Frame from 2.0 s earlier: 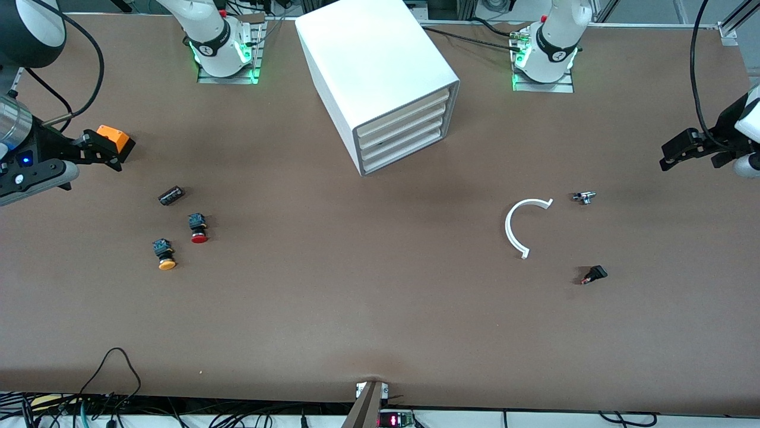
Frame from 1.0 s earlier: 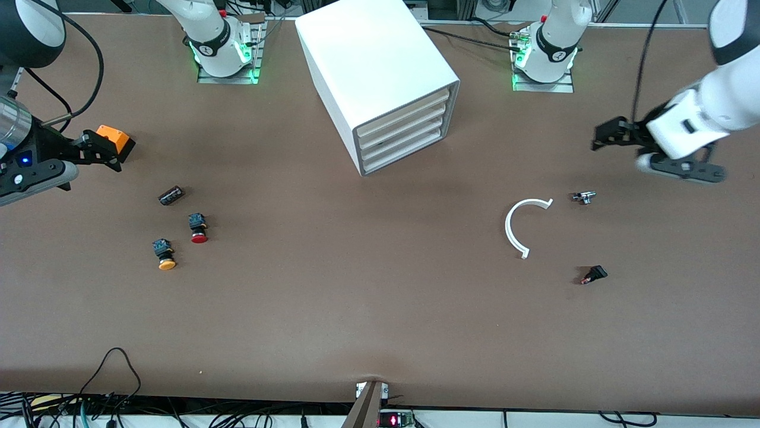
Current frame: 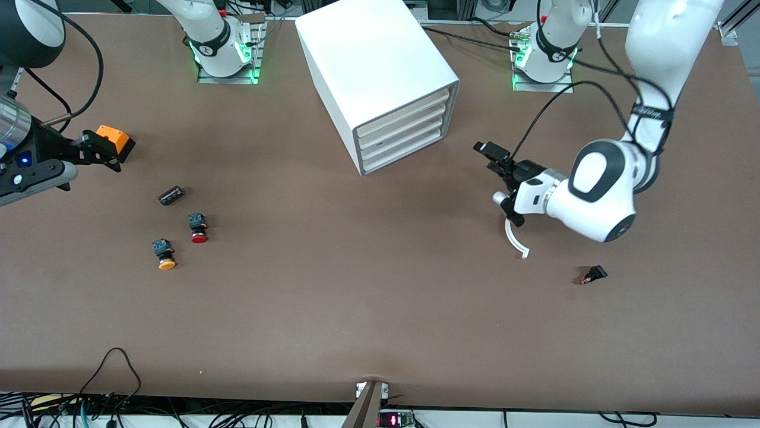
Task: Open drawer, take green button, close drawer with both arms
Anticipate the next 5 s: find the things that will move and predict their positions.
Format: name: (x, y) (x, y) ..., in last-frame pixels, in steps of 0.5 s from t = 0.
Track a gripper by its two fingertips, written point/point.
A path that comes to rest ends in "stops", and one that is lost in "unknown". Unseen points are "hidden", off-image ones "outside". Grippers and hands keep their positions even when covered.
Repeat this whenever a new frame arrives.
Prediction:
white drawer: (392, 122) (392, 122) (392, 122) (392, 123) (393, 125) (395, 129) (400, 139) (405, 148) (408, 153) (410, 156) (412, 159)
green push button: hidden hidden hidden hidden hidden (386, 142) (393, 153) (400, 165) (403, 169) (405, 173) (407, 176)
robot's left gripper: (475, 146)/(488, 164) (445, 151)/(446, 163) (404, 138)/(405, 146) (401, 137)/(401, 141) (401, 137)/(401, 139) (404, 146)/(405, 149) (410, 163)/(410, 165) (416, 176)/(416, 178) (420, 183)/(420, 186) (440, 194)/(444, 199) (481, 192)/(493, 199)
robot's right gripper: (70, 186)/(117, 169) (69, 187)/(116, 170) (69, 188)/(115, 171) (68, 188)/(115, 171) (68, 188)/(115, 171) (69, 188)/(115, 171) (69, 188)/(116, 172) (76, 201)/(122, 185) (97, 198)/(140, 179) (159, 189)/(200, 175) (258, 173)/(298, 174)

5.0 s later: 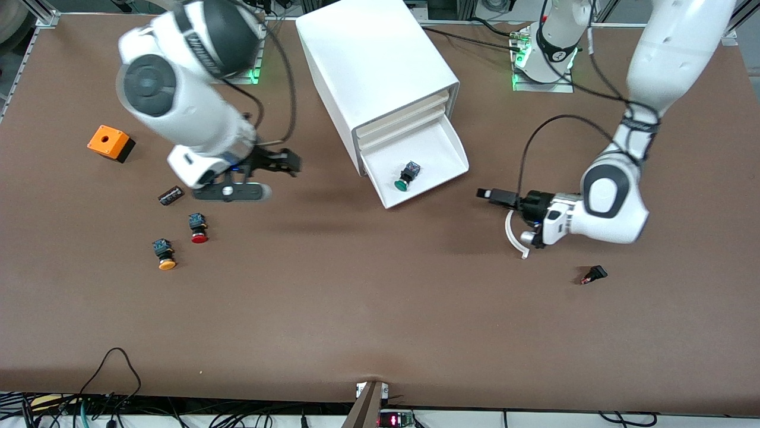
green push button: (407, 176) (407, 176) (407, 176) (407, 176) (407, 176) (407, 176) hidden (264, 215) (228, 237) (229, 236) (237, 216)
robot's left gripper: (477, 193)/(488, 200) (552, 188)/(573, 198) (599, 182)/(634, 194) (625, 168)/(669, 175) (649, 157)/(694, 156) (666, 149)/(714, 145) (665, 148)/(714, 143) (578, 167)/(620, 161) (479, 187)/(512, 174) (438, 207)/(464, 192) (435, 206)/(460, 190)
robot's right gripper: (251, 173)/(291, 173) (354, 168)/(388, 179) (389, 169)/(420, 184) (393, 168)/(421, 183) (398, 171)/(416, 180) (401, 175)/(414, 182) (371, 180)/(387, 186) (271, 201)/(289, 201) (211, 233)/(228, 230) (222, 242)/(237, 238) (227, 216)/(241, 213)

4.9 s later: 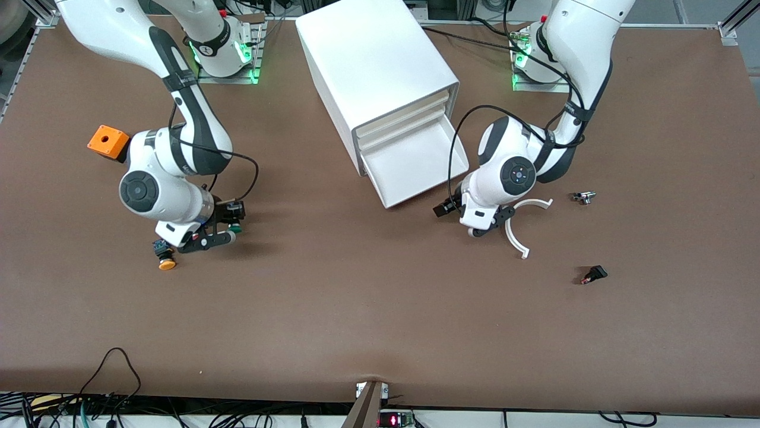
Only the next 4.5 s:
white drawer: (412, 159) (404, 144) (395, 127) stops
green push button: (235, 220) (244, 201) stops
robot's left gripper: (438, 209)/(463, 193) (415, 184)/(440, 169) (399, 163)/(424, 148) (391, 153)/(417, 139) (407, 174)/(434, 160) (461, 200)/(493, 190) (548, 202)/(584, 195) (604, 183)/(646, 177) (631, 158)/(677, 153) (650, 153)/(696, 149)
robot's right gripper: (225, 220)/(239, 216) (233, 203)/(247, 200) (219, 207)/(247, 201) (173, 204)/(211, 193) (128, 186)/(170, 170) (111, 176)/(155, 158) (108, 177)/(152, 158) (107, 177)/(151, 159) (97, 180)/(143, 161) (86, 181)/(133, 164)

